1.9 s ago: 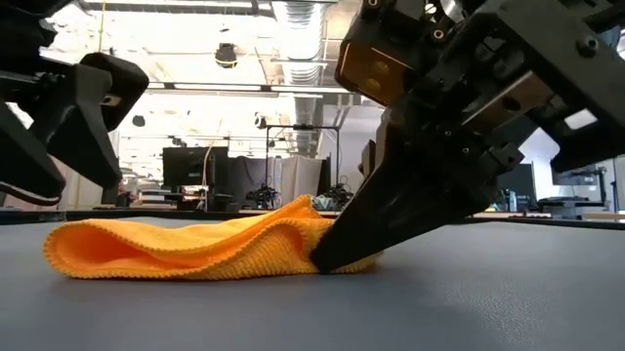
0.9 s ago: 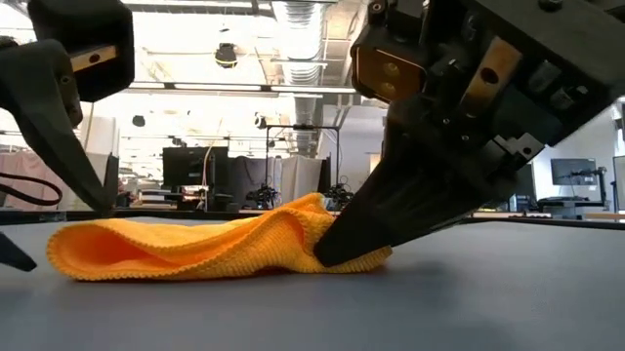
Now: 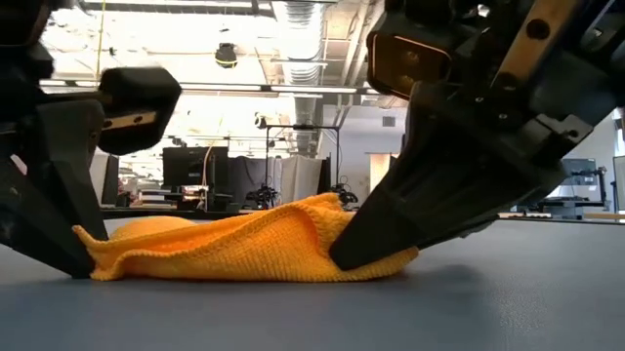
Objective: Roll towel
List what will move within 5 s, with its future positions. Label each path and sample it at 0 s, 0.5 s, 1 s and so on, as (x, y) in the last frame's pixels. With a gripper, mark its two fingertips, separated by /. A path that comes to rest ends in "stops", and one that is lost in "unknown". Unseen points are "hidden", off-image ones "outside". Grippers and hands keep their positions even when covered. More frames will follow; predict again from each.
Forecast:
orange towel: (249, 246) (251, 237) (264, 243) (243, 250) (237, 252) (232, 255) (228, 255) (227, 253) (221, 260) (203, 264) (219, 262)
left gripper: (86, 275)/(106, 255) (54, 241)/(72, 228) (78, 259)/(98, 241) (30, 259)/(54, 240) (35, 254)/(62, 239) (39, 250)/(69, 237) (38, 250)/(70, 237) (34, 253)/(65, 239) (16, 249)/(46, 236) (0, 214)/(15, 211) (40, 205)/(87, 192)
right gripper: (338, 263)/(346, 249) (347, 256)/(355, 241) (350, 242)/(358, 223) (329, 191)/(339, 149) (303, 248)/(305, 190) (278, 305)/(270, 230) (259, 305)/(249, 246) (244, 266)/(237, 247) (264, 283)/(262, 265) (264, 287)/(263, 267) (301, 286)/(301, 267)

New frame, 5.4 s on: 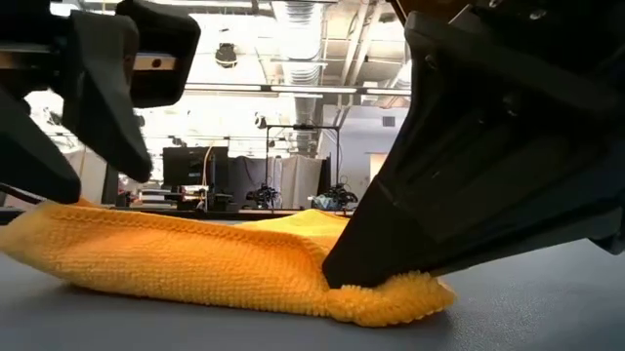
orange towel: (232, 260) (242, 256) (249, 261) (252, 263) (256, 260) (258, 260) (256, 263) (254, 259) (270, 261) (266, 268) (265, 259)
left gripper: (72, 197)/(145, 177) (60, 225)/(145, 195) (114, 258)/(166, 236) (145, 271)/(188, 256) (145, 272)/(188, 259) (146, 275)/(190, 262) (143, 276)/(189, 264) (130, 278)/(180, 264) (133, 268)/(179, 253) (86, 271)/(139, 258) (70, 273)/(126, 259)
right gripper: (331, 286)/(332, 267) (340, 286)/(340, 268) (342, 286)/(342, 268) (334, 287)/(334, 266) (359, 138)/(330, 98) (365, 247)/(332, 198) (358, 332)/(341, 273) (369, 308)/(369, 278) (355, 309)/(356, 286) (352, 320)/(347, 295) (436, 186)/(422, 163)

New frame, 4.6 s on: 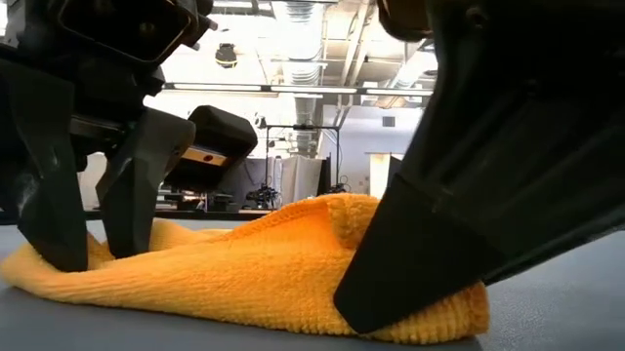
orange towel: (264, 269) (265, 257) (266, 255) (266, 255) (264, 263) (263, 263) (262, 261) (262, 258) (257, 267) (252, 276) (257, 273)
left gripper: (74, 272)/(129, 259) (69, 273)/(125, 259) (70, 273)/(125, 259) (71, 273)/(126, 259) (69, 273)/(125, 259) (66, 273)/(123, 259) (62, 274)/(121, 259) (59, 274)/(119, 259) (53, 275)/(115, 260) stops
right gripper: (352, 323)/(346, 297) (457, 152)/(441, 130) (325, 65)/(314, 44) (208, 158)/(189, 131) (261, 237)/(240, 195) (250, 212)/(232, 174) (213, 166)/(198, 136) (176, 119)/(164, 98) (251, 217)/(239, 171) (327, 315)/(314, 244) (348, 328)/(348, 252)

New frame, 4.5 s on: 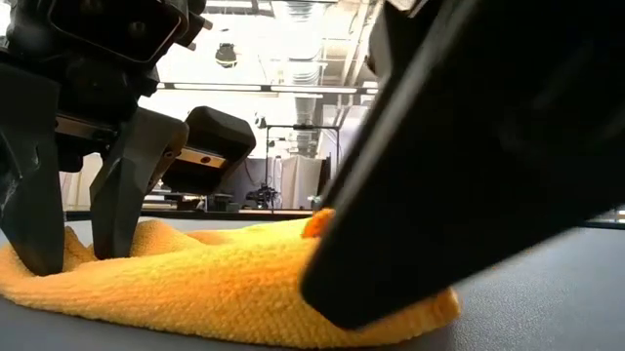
orange towel: (252, 276) (257, 273) (262, 271) (266, 269) (270, 266) (273, 263) (268, 283) (266, 288) (254, 289) (264, 291) (278, 291)
left gripper: (48, 276)/(111, 261) (49, 275)/(113, 260) (50, 275)/(115, 259) (50, 274)/(116, 258) (49, 274)/(115, 258) (47, 274)/(113, 257) (46, 275)/(113, 258) (46, 275)/(113, 259) (2, 278)/(80, 256) (0, 265)/(49, 242) (0, 151)/(31, 144)
right gripper: (327, 315)/(314, 244) (348, 328)/(348, 252) (369, 341)/(381, 261) (366, 334)/(386, 256) (270, 246)/(272, 195) (174, 159)/(159, 135) (312, 255)/(285, 224) (281, 344)/(270, 312) (278, 349)/(285, 349) (342, 349)/(352, 349) (557, 349)/(581, 349)

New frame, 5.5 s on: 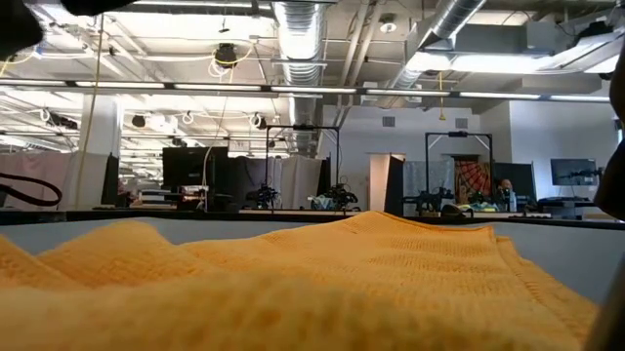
orange towel: (278, 291) (278, 289) (282, 290) (285, 291) (288, 289) (288, 289) (288, 289) (288, 291) (313, 288) (336, 280) (334, 279)
left gripper: (0, 117)/(0, 98) (0, 268)/(34, 249) (0, 282)/(18, 260) (8, 277)/(19, 250) (12, 223)/(28, 198) (0, 172)/(0, 138) (0, 219)/(0, 182) (0, 278)/(0, 249) (34, 268)/(44, 254) (80, 254)/(105, 242) (66, 273)/(96, 256)
right gripper: (557, 349)/(581, 349) (557, 349)/(581, 349) (571, 349)/(590, 349) (574, 349)/(592, 349) (571, 349)/(589, 349) (576, 349)/(594, 349) (577, 349)/(595, 349) (580, 349)/(598, 349) (577, 349)/(595, 349) (576, 333)/(578, 322) (586, 288)/(547, 249)

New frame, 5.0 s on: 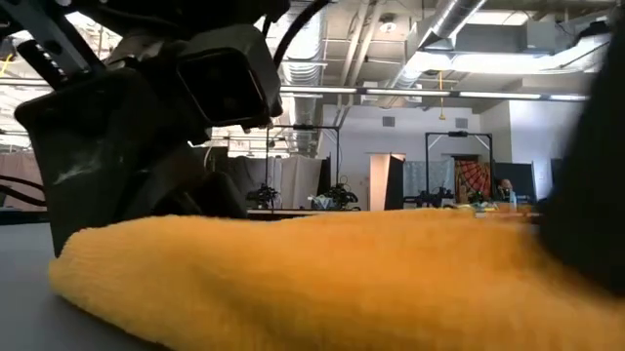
orange towel: (334, 279) (352, 273) (347, 259) (347, 259) (343, 264) (342, 265) (342, 265) (342, 266) (340, 263) (330, 251) (312, 232)
left gripper: (66, 273)/(96, 256) (115, 234)/(142, 229) (152, 234)/(174, 229) (159, 242)/(180, 235) (151, 211)/(173, 207) (86, 156)/(137, 159) (62, 193)/(150, 164) (103, 247)/(198, 209) (156, 267)/(209, 241) (170, 255)/(191, 244) (162, 241)/(182, 234)
right gripper: (586, 288)/(547, 249) (623, 166)/(623, 146) (259, 132)/(244, 102) (237, 206)/(226, 186) (226, 263)/(230, 246) (225, 274)/(232, 256) (225, 273)/(232, 255) (224, 272)/(232, 255) (218, 264)/(227, 248) (188, 214)/(195, 196) (132, 115)/(132, 88)

